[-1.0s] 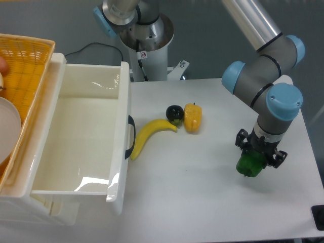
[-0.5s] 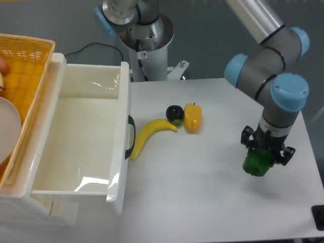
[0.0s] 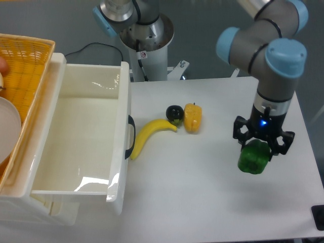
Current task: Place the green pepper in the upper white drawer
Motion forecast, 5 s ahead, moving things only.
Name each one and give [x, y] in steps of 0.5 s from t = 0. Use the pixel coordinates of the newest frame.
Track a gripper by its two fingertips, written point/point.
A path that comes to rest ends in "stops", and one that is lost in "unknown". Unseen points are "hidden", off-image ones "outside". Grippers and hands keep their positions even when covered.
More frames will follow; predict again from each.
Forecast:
green bell pepper: [254, 157] [214, 153] [158, 150] [131, 142] [103, 133] [87, 130] [81, 131] [81, 134] [81, 137] [84, 140] [91, 142]
gripper: [264, 158]/[251, 154] [236, 154]/[222, 150] [164, 152]/[150, 148] [134, 145]/[120, 139] [108, 136]/[95, 130] [99, 135]/[86, 129] [91, 136]/[80, 130] [93, 141]/[75, 130] [99, 143]/[71, 127] [98, 141]/[70, 125] [105, 137]/[75, 121]

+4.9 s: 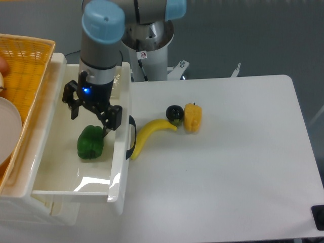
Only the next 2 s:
gripper: [101, 139]/[72, 123] [136, 129]/[102, 117] [194, 123]/[157, 116] [219, 139]/[186, 132] [234, 143]/[204, 136]

